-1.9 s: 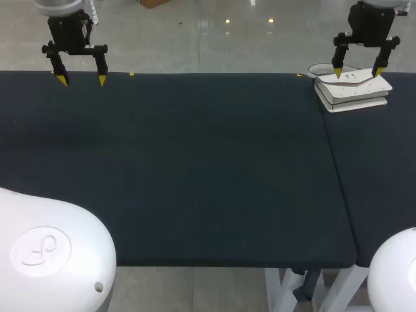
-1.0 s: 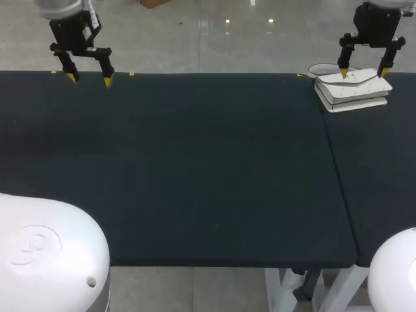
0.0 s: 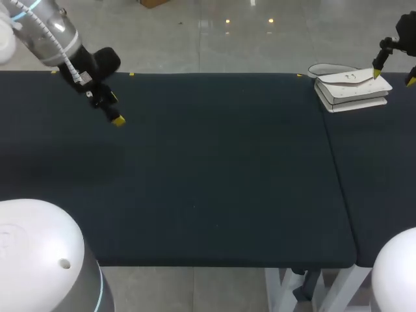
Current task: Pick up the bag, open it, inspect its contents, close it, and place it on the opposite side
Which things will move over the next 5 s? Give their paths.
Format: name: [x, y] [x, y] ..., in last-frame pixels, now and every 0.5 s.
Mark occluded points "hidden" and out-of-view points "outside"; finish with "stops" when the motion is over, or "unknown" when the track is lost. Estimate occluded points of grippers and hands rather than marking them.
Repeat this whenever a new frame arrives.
robot's left gripper: [116, 109] [116, 112] [129, 123] [133, 123] stops
robot's right gripper: [393, 79] [398, 82] [397, 85] [397, 86] [394, 82] [385, 83] [380, 82] [372, 80] [382, 79] [395, 81] [397, 77]

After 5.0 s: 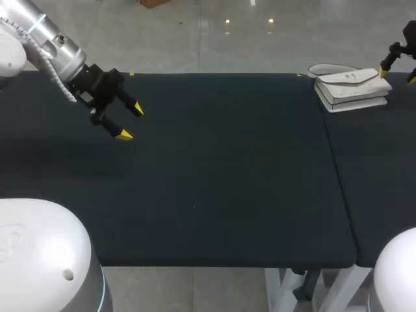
white handbag: [352, 90] [352, 90] [352, 90] [352, 90] [347, 90] [342, 90] [333, 93] [319, 100] [300, 110] [291, 117] [283, 123]
robot's right gripper: [397, 77] [393, 78] [387, 84] [383, 83] [380, 83] [375, 84] [367, 88] [353, 89] [332, 95] [328, 105] [318, 114]

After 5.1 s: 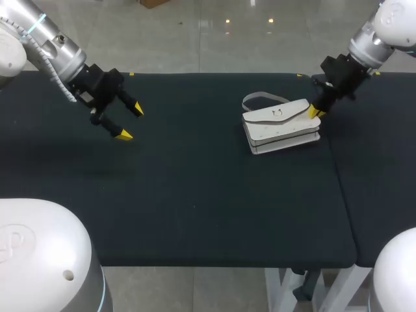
white handbag: [281, 125] [279, 126] [279, 127] [279, 127] [279, 127] [279, 127] [279, 126] [278, 126] [266, 128] [248, 132] [228, 137]
robot's right gripper: [315, 115] [315, 116] [327, 114] [327, 115] [320, 119] [311, 121] [310, 120] [308, 122] [302, 124] [281, 129] [261, 136]

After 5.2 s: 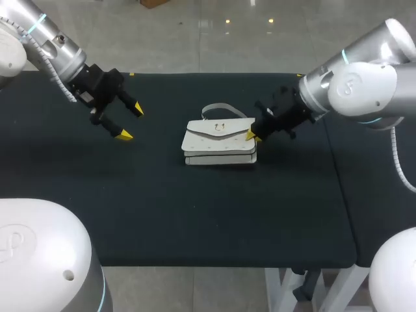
white handbag: [220, 138] [207, 143] [195, 148] [190, 148] stops
robot's left gripper: [133, 123] [133, 123] [133, 123] [133, 123] [133, 123] [133, 123] [133, 123] [133, 123] [139, 123] [144, 131] [147, 136]
robot's right gripper: [252, 138] [247, 140] [224, 149] [222, 149] [223, 146] [230, 132] [233, 128] [231, 129] [219, 134] [210, 155] [207, 161]

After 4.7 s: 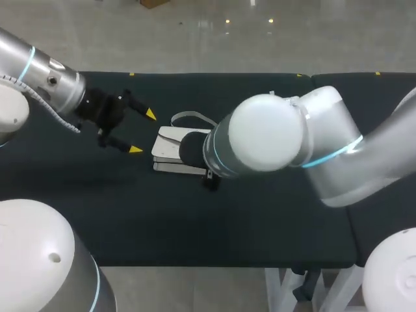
robot's left gripper: [144, 132] [148, 135] [155, 130] [161, 130] [163, 130] [166, 131] [168, 141] [176, 138] [181, 135] [180, 125] [177, 117]

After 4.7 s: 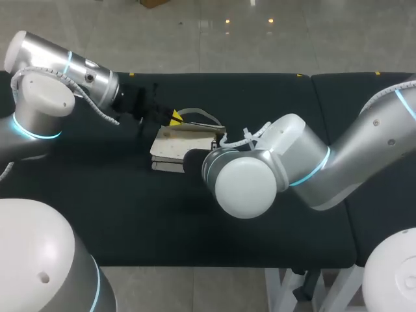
white handbag: [188, 146] [188, 146] [188, 146] [188, 146] [189, 145] [189, 143] [188, 142] [186, 140] [185, 135] [186, 128] [188, 121]
robot's left gripper: [177, 120] [177, 118] [179, 124] [185, 120] [186, 119] [186, 119] [186, 118] [186, 118] [184, 110] [182, 96] [182, 94]
robot's right gripper: [213, 158] [213, 159] [213, 159] [213, 159] [213, 159] [213, 159] [213, 158] [217, 146] [212, 132] [209, 119] [211, 112]

